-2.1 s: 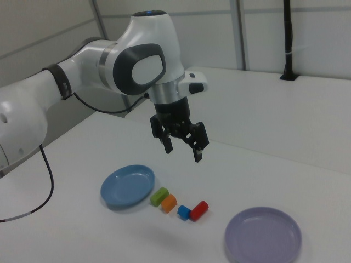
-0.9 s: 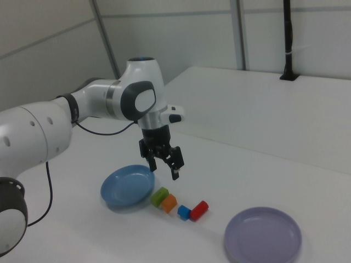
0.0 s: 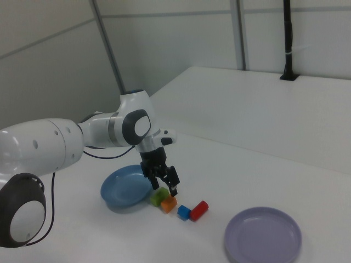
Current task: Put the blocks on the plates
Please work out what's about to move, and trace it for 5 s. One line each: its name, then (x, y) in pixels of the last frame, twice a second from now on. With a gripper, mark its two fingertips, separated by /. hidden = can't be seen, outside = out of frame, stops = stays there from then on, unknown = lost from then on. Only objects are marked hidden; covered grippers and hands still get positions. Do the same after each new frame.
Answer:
green block: (160, 197) (160, 197) (160, 197) (161, 198) (162, 199) (162, 196) (143, 185) (123, 176) (124, 180) stops
orange block: (169, 203) (169, 203) (169, 203) (169, 203) (169, 203) (169, 200) (149, 190) (129, 180) (129, 184) stops
gripper: (174, 195)/(157, 189) (173, 196)/(157, 191) (173, 196)/(156, 191) (175, 202)/(159, 197) (175, 203)/(163, 201) (175, 202)/(163, 199) (165, 178)/(153, 175) (133, 180)/(121, 179) (134, 183)/(123, 182) (138, 178)/(122, 176) (182, 183)/(167, 179)

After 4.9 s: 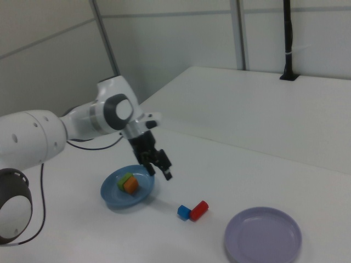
red cylinder block: (199, 211) (199, 211) (199, 211) (202, 212) (211, 212) (239, 209) (251, 220) (263, 232) (258, 227) (252, 222) (251, 221)
blue cube: (184, 213) (184, 213) (184, 213) (184, 213) (184, 213) (184, 213) (184, 213) (184, 213) (184, 213) (184, 213) (191, 208)
gripper: (170, 179)/(155, 175) (206, 202)/(190, 196) (211, 215)/(196, 210) (207, 216)/(200, 214) (211, 213)/(205, 211) (247, 212)/(240, 208) (266, 230)/(259, 226) (266, 226)/(249, 215) (220, 204)/(200, 195) (188, 207)/(169, 199) (187, 216)/(171, 209)

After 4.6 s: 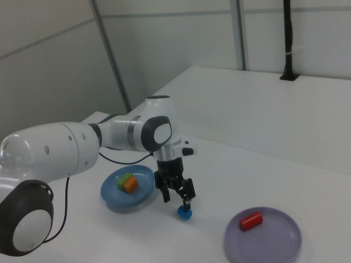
blue cube: (184, 213) (192, 207) (201, 202) (209, 197) (252, 234) (254, 242) (256, 250) stops
gripper: (187, 210)/(168, 202) (187, 216)/(172, 210) (185, 216)/(177, 213) (210, 204)/(201, 200) (254, 241)/(243, 235) (258, 255)/(247, 248) (263, 255)/(245, 244) (250, 206)/(225, 191) (217, 171)/(193, 160) (216, 171)/(192, 160) (216, 175)/(192, 165)

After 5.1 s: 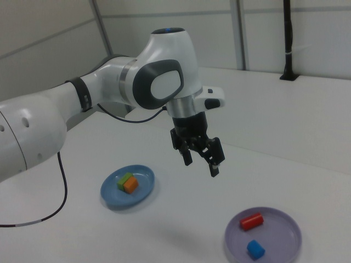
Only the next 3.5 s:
gripper: (215, 175)/(191, 165) (213, 174)/(189, 164) (216, 181)/(192, 171) (216, 183)/(191, 173) (205, 176)/(180, 169) stops

